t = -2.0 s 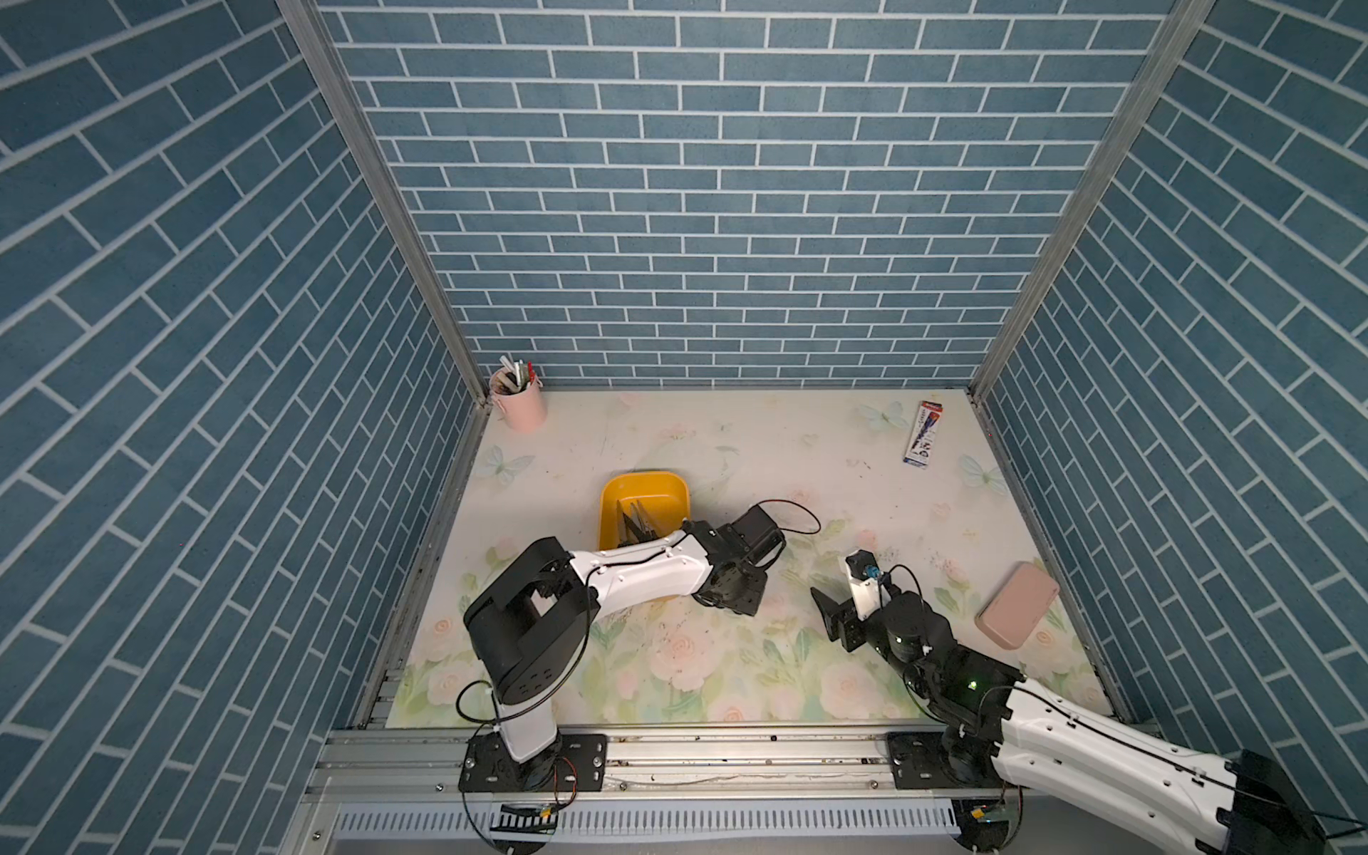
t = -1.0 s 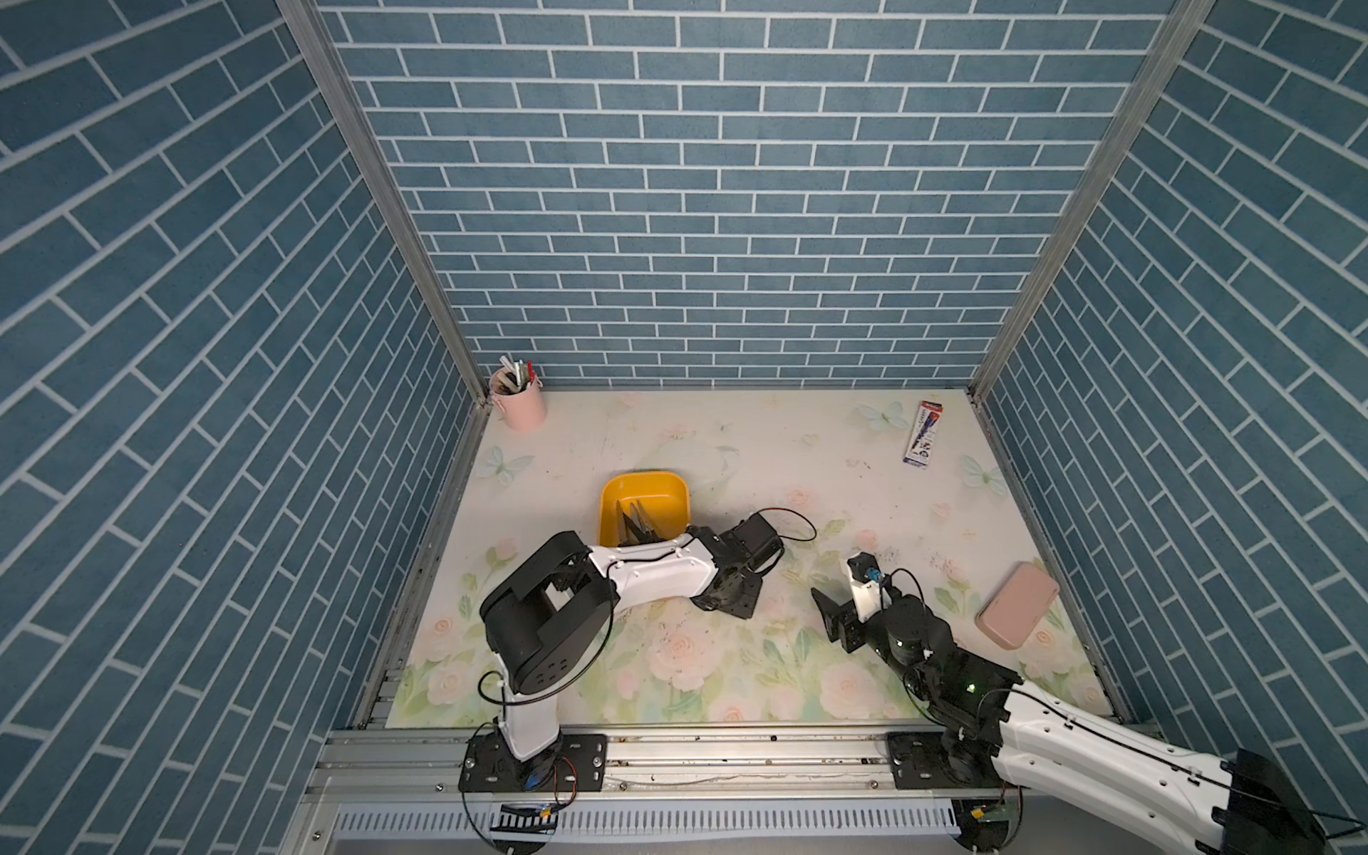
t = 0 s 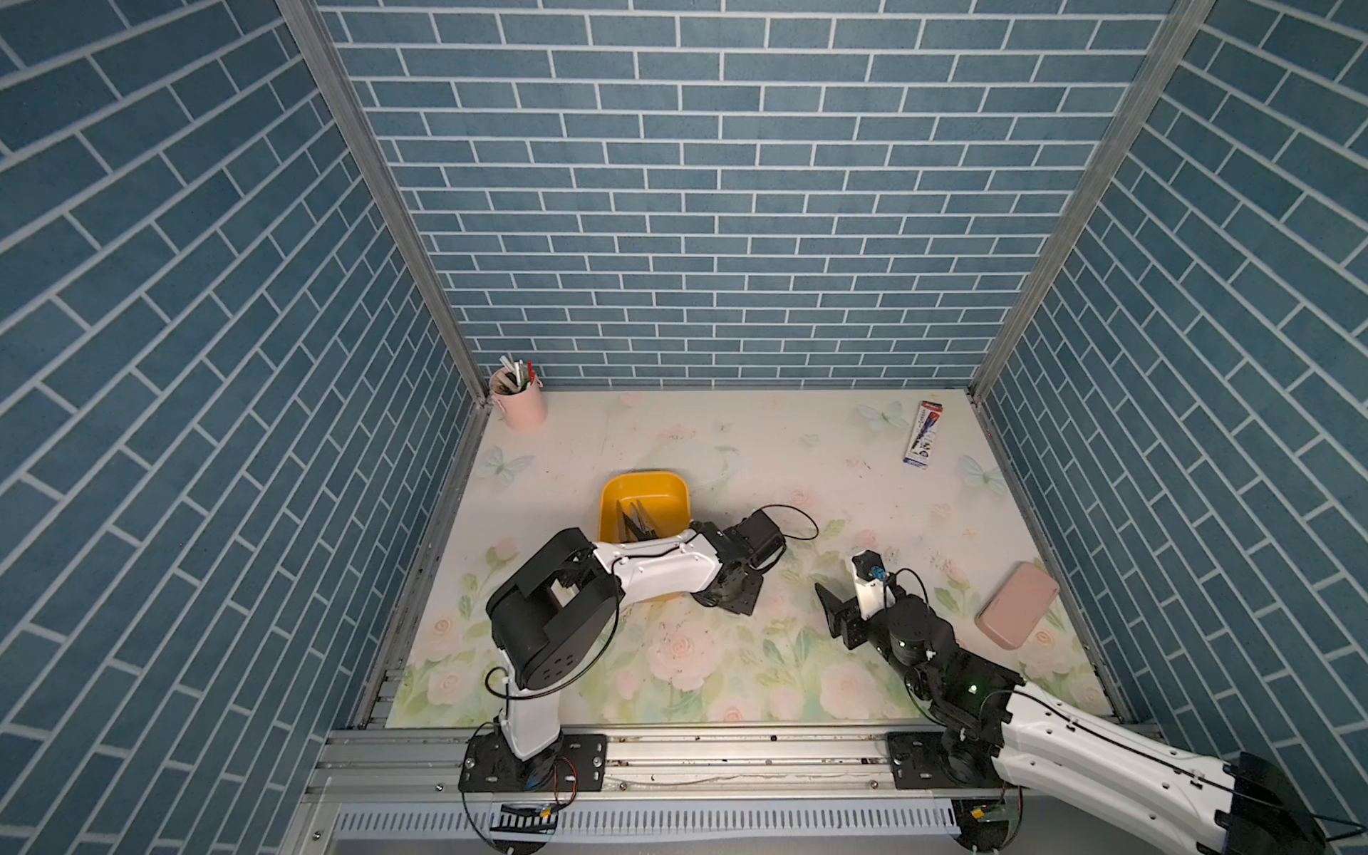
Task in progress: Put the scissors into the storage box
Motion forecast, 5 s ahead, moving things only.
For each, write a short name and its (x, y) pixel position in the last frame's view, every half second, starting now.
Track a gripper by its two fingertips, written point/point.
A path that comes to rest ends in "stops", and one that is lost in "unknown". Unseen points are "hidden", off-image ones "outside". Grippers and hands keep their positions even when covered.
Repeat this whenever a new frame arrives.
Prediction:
robot's left gripper: (728, 596)/(737, 600) (732, 590)/(741, 594) (733, 576)/(743, 580) (679, 544)/(689, 545) (631, 553)/(641, 553) (616, 553)/(650, 555) (659, 499)/(698, 508) (709, 535)/(739, 553) (711, 549)/(739, 567) (712, 560)/(733, 574) (711, 563)/(729, 573)
robot's right gripper: (817, 586)/(853, 568) (817, 588)/(853, 570) (818, 586)/(854, 569) (797, 604)/(829, 576) (754, 607)/(782, 562) (737, 602)/(763, 554) (762, 588)/(796, 545) (803, 589)/(845, 558) stops

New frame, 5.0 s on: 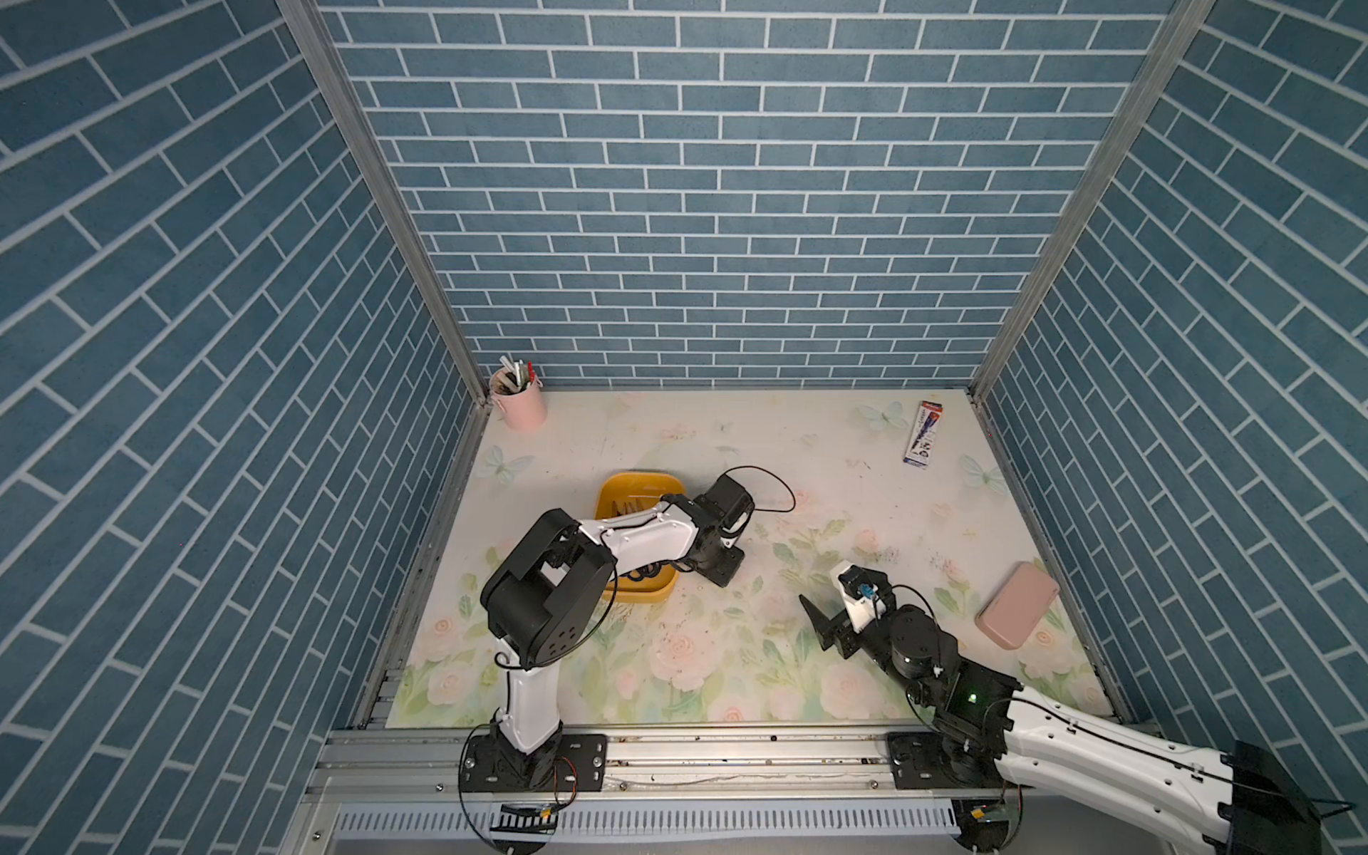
robot's left gripper: (711, 563)/(729, 574) (712, 558)/(733, 570) (711, 554)/(728, 564) (711, 559)/(727, 567) (715, 557)/(724, 562) (717, 556)/(719, 557) (716, 546)/(735, 555) (714, 558)/(731, 565) (719, 557)/(728, 562) (715, 555)/(725, 559) (720, 538)/(730, 542)

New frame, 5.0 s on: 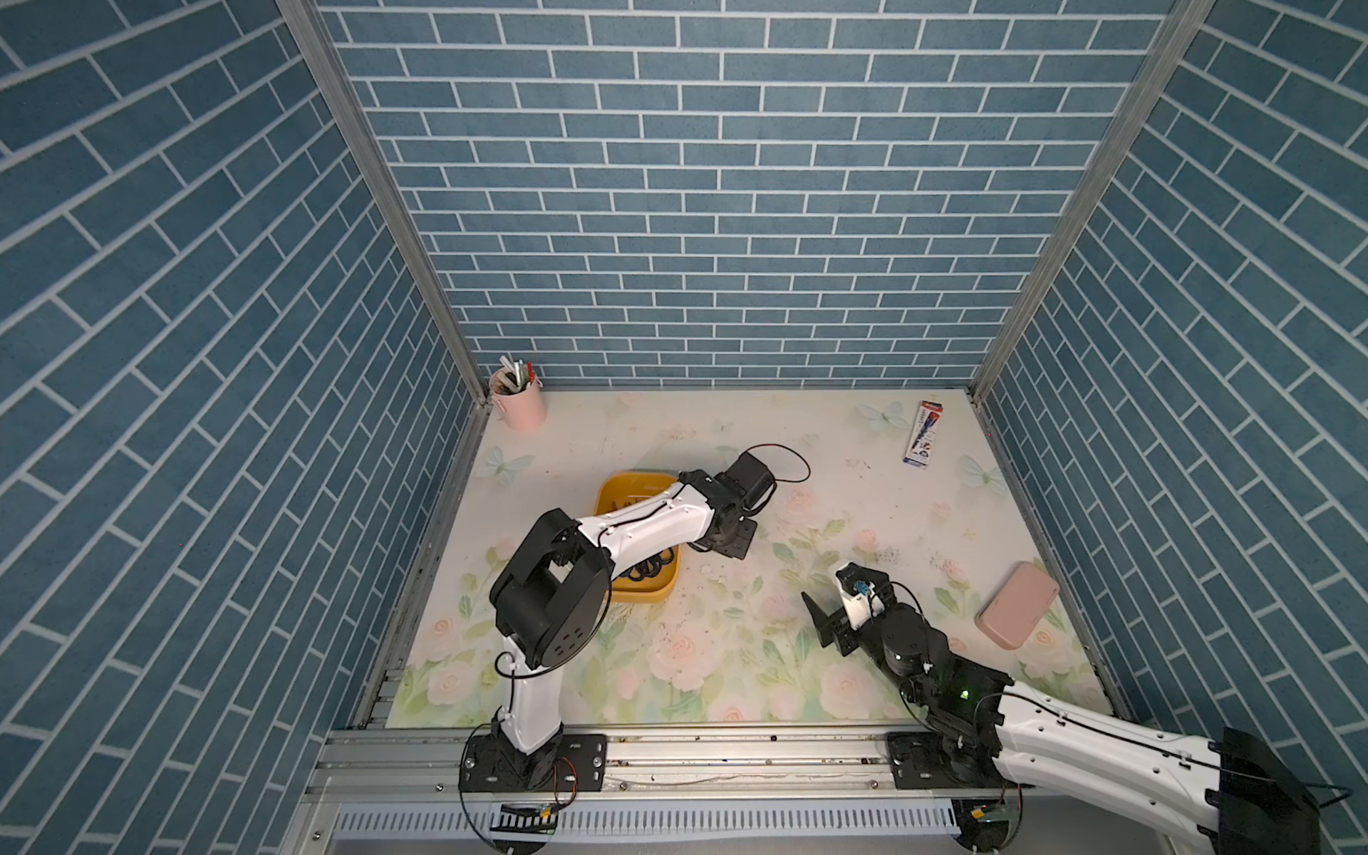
small black-handled scissors: (720, 543) (727, 549) (727, 549) (727, 549) hidden (729, 554) (746, 555) stops
robot's left gripper: (720, 538)/(730, 542) (708, 519)/(717, 522) (632, 476)/(654, 475) (576, 505)/(611, 501) (564, 522)/(605, 519) (571, 517)/(613, 516) (574, 515)/(616, 514) (580, 513)/(621, 511) (584, 512)/(625, 511) (583, 512)/(625, 511) (573, 512)/(615, 506)
robot's right gripper: (804, 595)/(846, 566) (802, 598)/(844, 569) (707, 520)/(743, 503) (713, 551)/(747, 541) (708, 551)/(740, 544) (726, 559)/(757, 553) (773, 554)/(795, 551) (760, 567)/(780, 560) (762, 558)/(766, 556) stops

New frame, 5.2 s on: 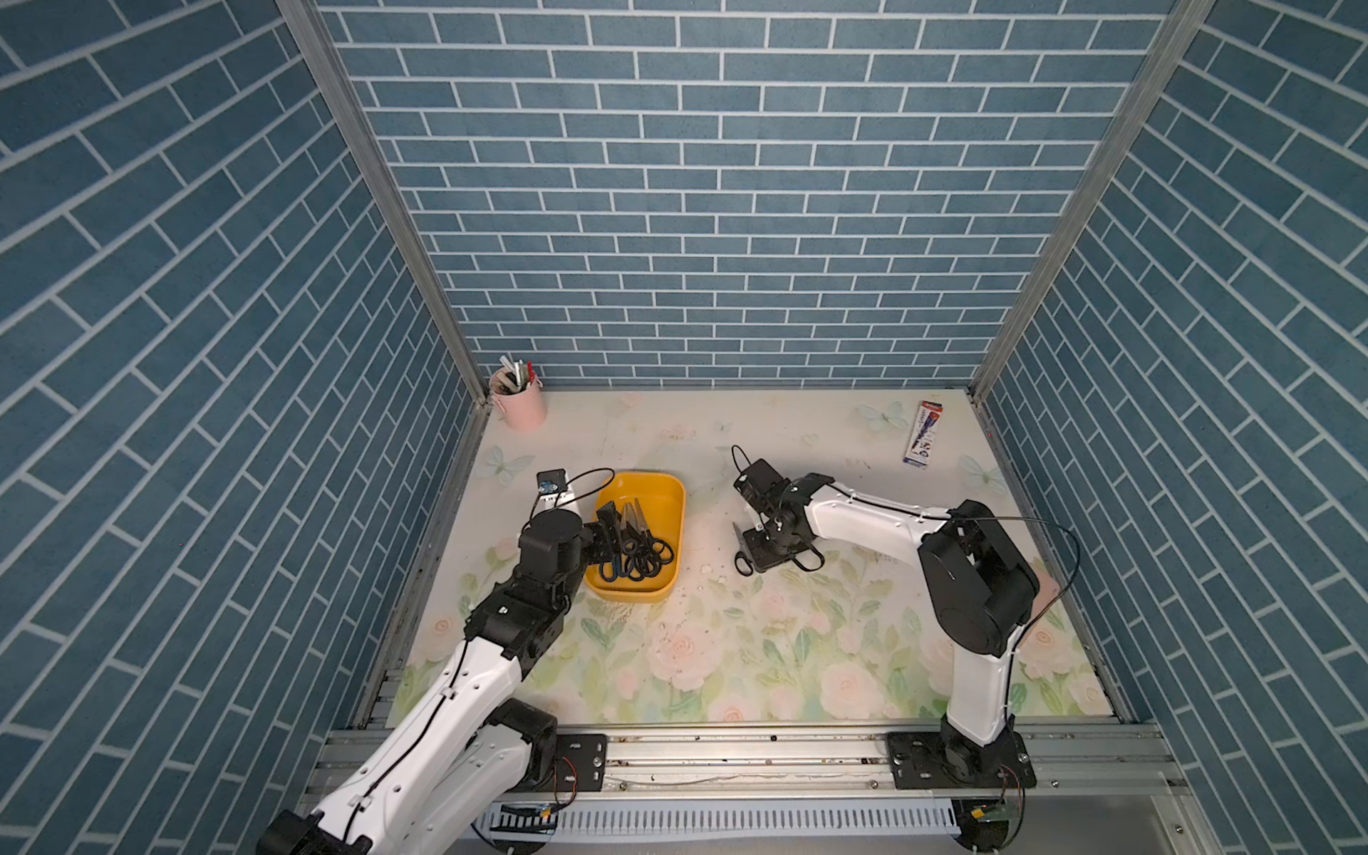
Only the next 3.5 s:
small black-handled scissors: (746, 549) (712, 533) (637, 528) (648, 517) stops
robot's left gripper: (570, 512)/(612, 505) (562, 511)/(606, 503) (547, 514)/(601, 504) (538, 518)/(595, 507) (490, 560)/(549, 538) (502, 539)/(560, 526) (526, 502)/(581, 496) (526, 500)/(581, 494)
robot's right gripper: (764, 559)/(765, 558) (725, 508)/(727, 508) (651, 538)/(653, 537) (648, 516)/(684, 497) (865, 494)/(915, 489) (901, 519)/(950, 521) (911, 508)/(959, 510) (900, 501)/(956, 501)

